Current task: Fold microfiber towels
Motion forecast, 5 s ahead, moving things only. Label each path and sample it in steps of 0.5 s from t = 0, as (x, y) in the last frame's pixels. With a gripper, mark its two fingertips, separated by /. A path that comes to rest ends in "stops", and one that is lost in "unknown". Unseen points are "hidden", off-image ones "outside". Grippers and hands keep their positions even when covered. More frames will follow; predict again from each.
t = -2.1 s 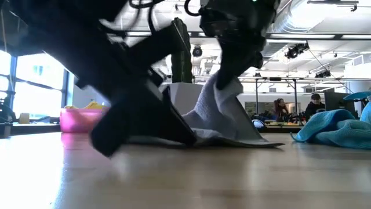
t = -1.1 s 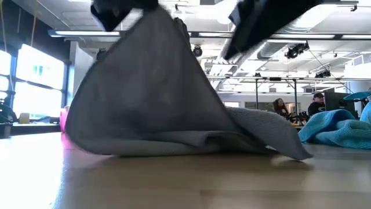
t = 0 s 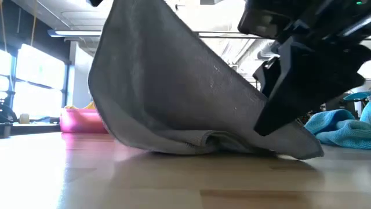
gray microfiber towel: (177, 99) (174, 96) (162, 72) (169, 81) (181, 99) (185, 80) (183, 38) (193, 20) (208, 26) (177, 55) (183, 83)
robot's left gripper: outside outside outside (97, 4)/(97, 4) outside outside outside outside outside outside (126, 19)/(126, 19)
robot's right gripper: (257, 131)/(249, 131) (273, 107)/(272, 107) (233, 24)/(233, 24) (236, 49)/(236, 49) (316, 90)/(316, 90) (242, 35)/(242, 35) outside outside outside outside (237, 44)/(237, 44)

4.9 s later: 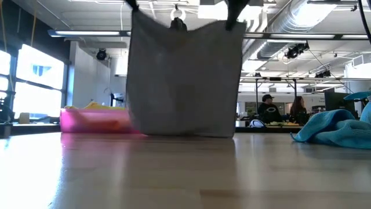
gray microfiber towel: (184, 80) (181, 98) (179, 116) (176, 131) (173, 134) (169, 137) (166, 139) (166, 139) (170, 139) (175, 140) (193, 137)
robot's left gripper: (135, 6)/(135, 6) (83, 40)/(83, 40) (81, 83)/(81, 83) (99, 106)/(99, 106) (98, 113)/(98, 113) (98, 111)/(99, 112) (82, 112)/(80, 119) (92, 120)/(86, 123) (92, 139)/(90, 141) (99, 138)/(97, 139) (99, 138)/(98, 138)
robot's right gripper: (227, 31)/(227, 31) (316, 110)/(316, 110) (273, 96)/(273, 96) (232, 117)/(232, 117) (225, 120)/(222, 119) (240, 116)/(238, 116) (259, 103)/(257, 105) (251, 105)/(256, 114) (248, 132)/(264, 144) (240, 136)/(253, 147) (246, 147)/(250, 150)

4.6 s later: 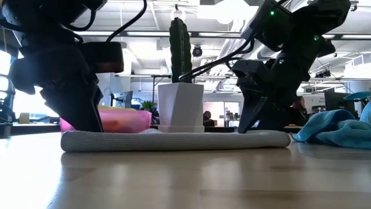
gray microfiber towel: (176, 140) (197, 136) (219, 132) (234, 129) (199, 129) (159, 126) (121, 126) (82, 127) (69, 129) (64, 133) (61, 136)
robot's left gripper: (100, 137)/(98, 138) (100, 137)/(99, 137) (103, 108)/(99, 103) (72, 89)/(60, 81) (66, 95)/(54, 89) (60, 108)/(50, 109) (60, 110)/(53, 114) (30, 118)/(20, 123) outside outside (0, 49)/outside
robot's right gripper: (242, 139)/(254, 148) (248, 149)/(249, 149) (269, 138)/(269, 138) (258, 106)/(258, 106) (212, 114)/(212, 114) (172, 92)/(172, 92) (133, 89)/(133, 89) (95, 71)/(95, 71) (63, 87)/(69, 89) (8, 57)/(41, 75) (119, 120)/(134, 116)

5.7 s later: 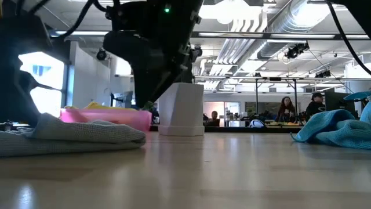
robot's left gripper: (38, 120)/(34, 119) (1, 113)/outside outside (12, 80)/(13, 74) (48, 87)/(49, 82) (50, 93)/(49, 88) (28, 108)/(28, 106) (31, 118)/(31, 114) (48, 130)/(55, 117) (49, 143)/(57, 124) (66, 146)/(70, 139)
robot's right gripper: (138, 105)/(150, 101) (178, 83)/(182, 78) (209, 84)/(210, 84) (251, 42)/(247, 51) (270, 40)/(266, 48) (274, 72)/(273, 79) (280, 87)/(279, 93) (280, 88)/(279, 94) (281, 91)/(280, 96) (283, 94)/(282, 99) (283, 95)/(282, 100)

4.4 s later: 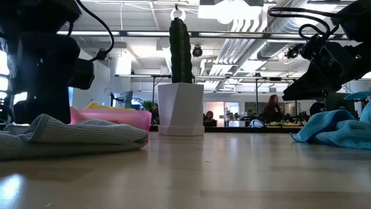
gray microfiber towel: (67, 139) (64, 135) (60, 132) (72, 121) (108, 110) (114, 103) (115, 109) stops
robot's left gripper: (48, 142)/(56, 125) (65, 147)/(70, 137) (60, 142)/(60, 142) (87, 101)/(87, 101) (114, 89)/(114, 89) (115, 94)/(115, 94) (117, 100)/(116, 101) (124, 79)/(124, 88) (153, 52)/(157, 47) outside outside

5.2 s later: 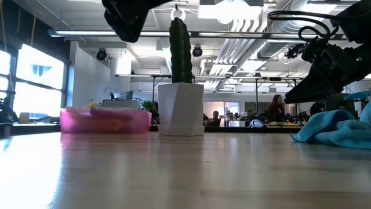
blue microfiber towel: (346, 129) (346, 129) (346, 129) (346, 129) (346, 129) (346, 131) (304, 131) (263, 131) (255, 131) (255, 131) (251, 120)
robot's left gripper: outside outside outside outside (213, 9)/outside (213, 10)/outside outside outside (188, 25)/(188, 6) (186, 25)/(185, 5) (189, 27)/(188, 12)
robot's right gripper: (285, 97)/(284, 102) (270, 66)/(272, 78) (273, 37)/(271, 52) (287, 7)/(278, 26) (306, 73)/(305, 85) (370, 125)/outside (304, 149)/(305, 149) (242, 68)/(238, 78) (313, 99)/(288, 104) (286, 136)/(270, 130) (265, 85)/(265, 85)

